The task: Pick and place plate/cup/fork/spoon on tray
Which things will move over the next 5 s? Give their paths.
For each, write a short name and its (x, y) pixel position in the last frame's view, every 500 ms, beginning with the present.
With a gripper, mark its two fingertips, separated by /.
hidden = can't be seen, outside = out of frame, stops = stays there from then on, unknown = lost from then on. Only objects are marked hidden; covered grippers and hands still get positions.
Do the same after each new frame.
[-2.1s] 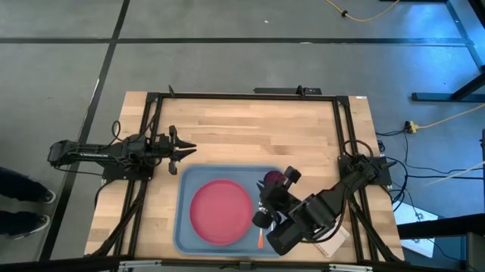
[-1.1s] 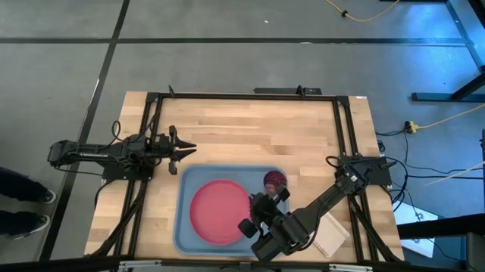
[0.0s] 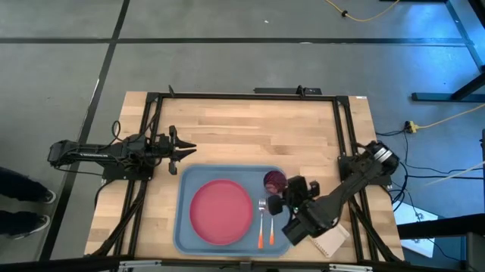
purple cup: (275, 182) (275, 182) (275, 182) (273, 181) (266, 179) (263, 178) stops
robot's right gripper: (281, 184)/(281, 184) (293, 188)/(293, 188) (289, 188)/(289, 188) (284, 185)/(284, 185) (278, 182)/(278, 182) (275, 181)/(275, 181) (273, 181)/(273, 181) (271, 180)/(271, 180) (275, 175)/(275, 175) (256, 193)/(256, 193) (250, 199)/(250, 199)

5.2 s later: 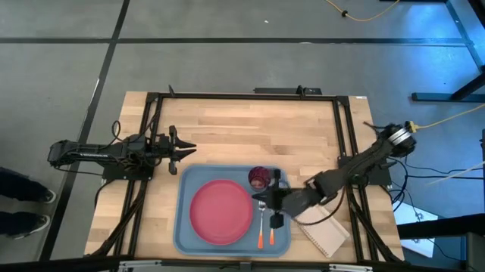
robot's right gripper: (252, 196)/(252, 196) (270, 185)/(270, 184) (284, 170)/(284, 170) (293, 157)/(293, 157) (299, 162)/(299, 162) (305, 166)/(305, 166) (309, 171)/(309, 171) (304, 163)/(304, 163) (299, 162)/(299, 162) (299, 158)/(299, 158) (305, 157)/(305, 156)

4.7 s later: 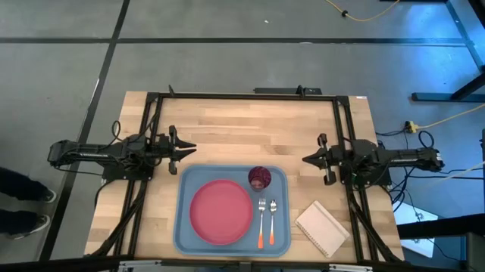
robot's left gripper: (197, 146)/(197, 150) (197, 146)/(197, 150) (197, 146)/(197, 150) (197, 146)/(197, 150) (197, 146)/(197, 150) (197, 146)/(197, 149) (192, 159)/(191, 162) stops
robot's right gripper: (302, 160)/(302, 160) (306, 155)/(306, 155) (313, 154)/(312, 154) (304, 153)/(304, 153) stops

